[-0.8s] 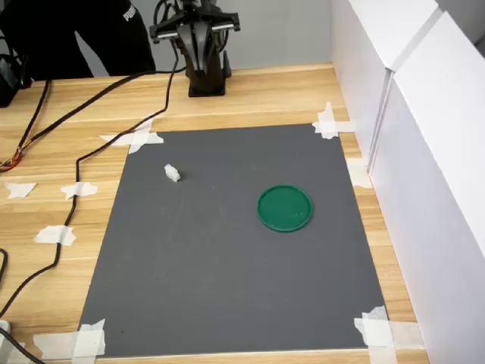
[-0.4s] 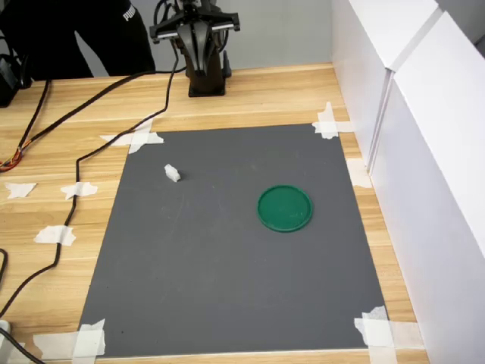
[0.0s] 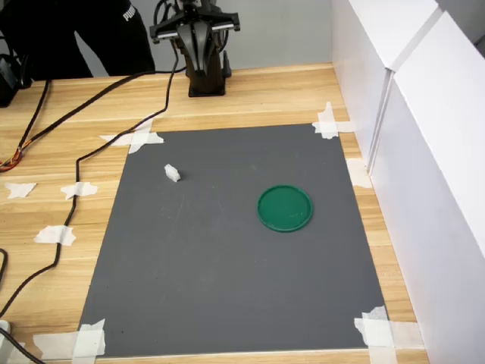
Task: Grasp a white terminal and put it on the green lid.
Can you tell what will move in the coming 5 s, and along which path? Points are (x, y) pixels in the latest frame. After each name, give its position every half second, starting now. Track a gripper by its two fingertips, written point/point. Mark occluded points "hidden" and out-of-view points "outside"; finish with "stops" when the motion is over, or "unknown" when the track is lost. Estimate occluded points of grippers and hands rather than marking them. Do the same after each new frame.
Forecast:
white terminal: (172, 173) (172, 173) (172, 173) (172, 173) (172, 173) (172, 173) (172, 173) (172, 173) (172, 173) (173, 173) (167, 159)
gripper: (202, 76)/(202, 76) (194, 72)/(194, 72) (198, 82)/(198, 82) (211, 88)/(183, 98) (176, 93)/(136, 111) (168, 118)/(131, 140) (177, 134)/(145, 156) (184, 150)/(156, 173) (183, 163)/(155, 185) (174, 171)/(167, 177) (167, 160)/(162, 163)

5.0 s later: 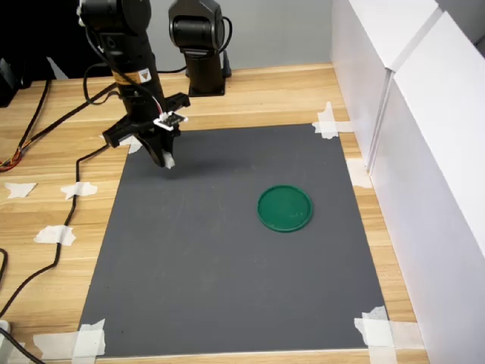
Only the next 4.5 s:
white terminal: (167, 159) (209, 125) (264, 156) (281, 179) (288, 201) stops
gripper: (167, 160)/(162, 163) (205, 128)/(200, 132) (261, 150)/(258, 154) (279, 188)/(276, 193) (283, 191)/(277, 202) (296, 176)/(282, 202) (235, 146)/(223, 151) (166, 99)/(166, 99) (161, 73)/(161, 73) (183, 92)/(183, 92)

